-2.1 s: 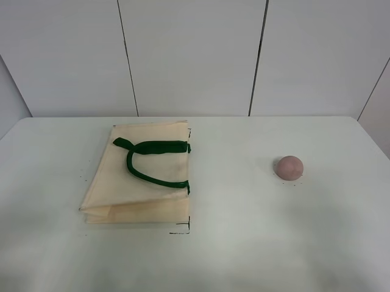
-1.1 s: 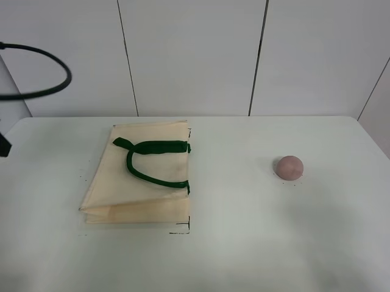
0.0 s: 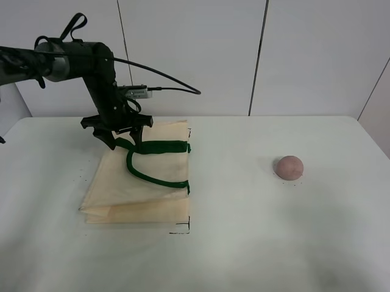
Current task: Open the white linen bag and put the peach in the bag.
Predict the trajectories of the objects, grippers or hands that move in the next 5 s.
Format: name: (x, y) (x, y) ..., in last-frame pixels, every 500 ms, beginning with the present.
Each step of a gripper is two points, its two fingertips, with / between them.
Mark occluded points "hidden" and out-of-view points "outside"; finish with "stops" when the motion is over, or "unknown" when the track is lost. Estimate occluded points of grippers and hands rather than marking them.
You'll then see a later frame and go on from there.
cream linen bag with green handles: (141, 174) (141, 174) (141, 174) (136, 176) (136, 168) (138, 162) stops
pink peach: (289, 168) (289, 168) (289, 168) (289, 168) (289, 168) (289, 168) (289, 168) (289, 168) (290, 167) (283, 152) (229, 98)
left gripper: (113, 150)/(139, 147) (117, 163)/(141, 162) (126, 169)/(137, 167) (123, 157)/(128, 156) (118, 79)/(124, 78) (110, 55)/(116, 55) (109, 52)/(115, 51) stops
right gripper: outside outside outside outside outside outside outside (288, 163)/(326, 159) (279, 167)/(305, 164) (277, 151)/(284, 148) (221, 97)/(227, 94)

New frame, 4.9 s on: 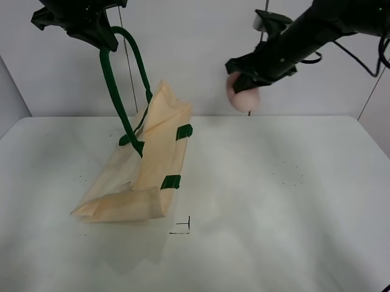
cream linen bag with green handles: (140, 161) (140, 161) (141, 162) (142, 164) (145, 168) stops
pink peach: (243, 92) (163, 128) (163, 150) (157, 150) (150, 164) stops
right gripper: (235, 92)/(241, 87) (150, 126)/(157, 132) (149, 149)/(156, 154) (145, 146)/(151, 151) (147, 139)/(162, 152) (193, 149)/(225, 138) (269, 135)/(305, 130) (294, 138)/(334, 136) (331, 173)/(381, 168) outside outside

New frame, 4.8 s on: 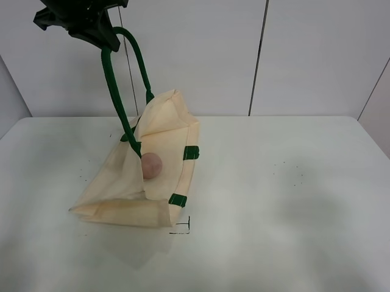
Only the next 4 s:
cream linen bag with green handles: (145, 168) (145, 168) (146, 176) (146, 180) stops
left gripper: (111, 52)/(117, 51) (111, 52)/(117, 52) (126, 100)/(132, 99) (131, 138)/(148, 136) (118, 137)/(144, 138) (76, 133)/(105, 132) outside outside outside

